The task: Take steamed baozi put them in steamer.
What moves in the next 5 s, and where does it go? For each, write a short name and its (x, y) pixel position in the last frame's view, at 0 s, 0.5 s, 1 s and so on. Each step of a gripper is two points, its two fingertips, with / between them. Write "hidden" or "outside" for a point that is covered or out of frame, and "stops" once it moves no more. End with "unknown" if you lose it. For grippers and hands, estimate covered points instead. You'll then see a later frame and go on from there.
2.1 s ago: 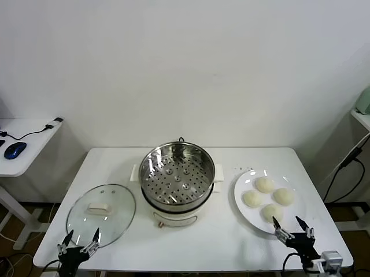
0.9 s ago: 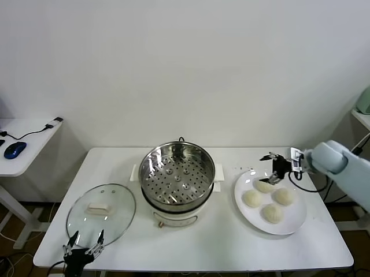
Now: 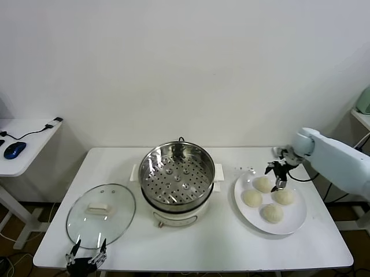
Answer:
white baozi: (264, 185) (263, 185) (261, 183) (247, 152) (203, 150) (184, 161) (177, 162) stops
robot's left gripper: (80, 240)/(105, 238) (81, 240)/(106, 238) (80, 239)/(105, 237) (81, 238)/(107, 237) (82, 236)/(108, 236) (83, 235)/(109, 234) (84, 234)/(110, 233) (84, 233)/(109, 232) (83, 229)/(109, 228) stops
robot's right gripper: (265, 177)/(271, 195) (264, 177)/(269, 194) (263, 176)/(268, 190) (238, 139)/(245, 154) (186, 154)/(203, 164) (174, 159)/(191, 163) (167, 161)/(186, 165) (174, 145)/(194, 154) (238, 148)/(251, 166) (252, 183)/(257, 203) (253, 190)/(257, 210)

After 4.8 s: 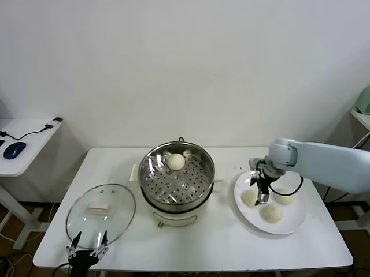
white baozi: (252, 199) (252, 198) (246, 193) (217, 167) (188, 151) (161, 173) (159, 177) stops
robot's left gripper: (81, 232)/(106, 230) (82, 231)/(107, 230) (82, 231)/(107, 229) (81, 228)/(107, 227) (79, 226)/(105, 225) (78, 226)/(104, 225) (79, 225)/(105, 224) (80, 222)/(106, 221) (78, 221)/(105, 220) (79, 225)/(105, 224) (79, 226)/(105, 225)
robot's right gripper: (253, 189)/(257, 208) (253, 190)/(256, 208) (254, 187)/(256, 202) (232, 143)/(233, 157) (180, 150)/(180, 166) (162, 167)/(162, 182) (160, 169)/(160, 187) (175, 157)/(179, 177) (249, 164)/(256, 185) (274, 193)/(280, 214) (275, 204)/(280, 225)

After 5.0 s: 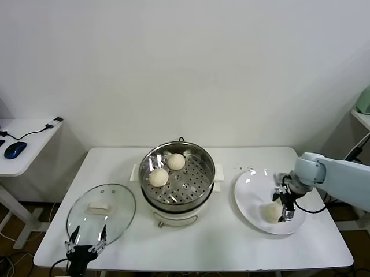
white baozi: (272, 213) (272, 212) (271, 197) (226, 144) (193, 173) (177, 192) (174, 194) stops
robot's right gripper: (275, 204)/(280, 225) (273, 206)/(277, 224) (268, 184)/(273, 200) (210, 142)/(223, 157) (174, 178)/(193, 184) (168, 195)/(187, 197) (163, 192)/(186, 196) (188, 159)/(210, 168) (261, 151)/(276, 169) (286, 178)/(294, 198) (285, 187)/(290, 206)

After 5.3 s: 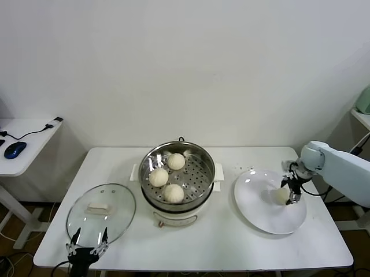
white baozi: (283, 196) (262, 171) (241, 147) (201, 154) (194, 172) (194, 176) stops
robot's left gripper: (80, 228)/(106, 227) (80, 226)/(107, 225) (81, 223)/(107, 222) (81, 222)/(107, 221) (81, 222)/(108, 221) (78, 222)/(105, 221) (76, 221)/(104, 219) (73, 213)/(101, 211) (73, 204)/(101, 204) (66, 204)/(94, 204) (62, 200)/(85, 207)
robot's right gripper: (284, 189)/(288, 207) (281, 179)/(284, 194) (237, 140)/(240, 156) (198, 152)/(201, 168) (196, 167)/(198, 183) (192, 166)/(196, 186) (185, 146)/(186, 167) (206, 105)/(193, 121) (258, 125)/(239, 132) (279, 187)/(259, 188) (279, 204)/(258, 204)

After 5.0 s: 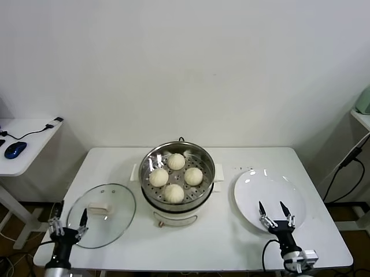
glass lid with white handle: (101, 216) (101, 216) (101, 216) (101, 216) (100, 216) (98, 216) (88, 204) (96, 180) (133, 168) (168, 169) (182, 172)
robot's left gripper: (62, 200)/(85, 207) (84, 204)/(96, 215) (86, 197)/(95, 209) (87, 194)/(95, 206) (90, 196)/(95, 204) (91, 201)/(92, 202) (76, 192)/(77, 193) (78, 161)/(79, 162) (122, 148)/(123, 150) (160, 149)/(161, 151) (175, 151)/(176, 153)
robot's right gripper: (279, 204)/(258, 204) (281, 210)/(259, 209) (283, 212)/(260, 211) (282, 213)/(259, 211) (282, 214)/(259, 212) (281, 213)/(259, 212) (283, 213)/(260, 211) (284, 213)/(261, 211) (283, 213)/(259, 212) (286, 214)/(262, 213) (289, 217)/(264, 216)

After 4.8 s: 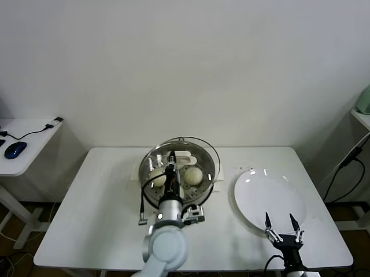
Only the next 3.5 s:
robot's left gripper: (173, 150)/(173, 152) (175, 152)/(175, 154) (172, 155)/(173, 156) (174, 154)/(175, 159) (172, 150)/(177, 166) (145, 156)/(164, 171) (90, 173)/(116, 179) (88, 197)/(113, 199)

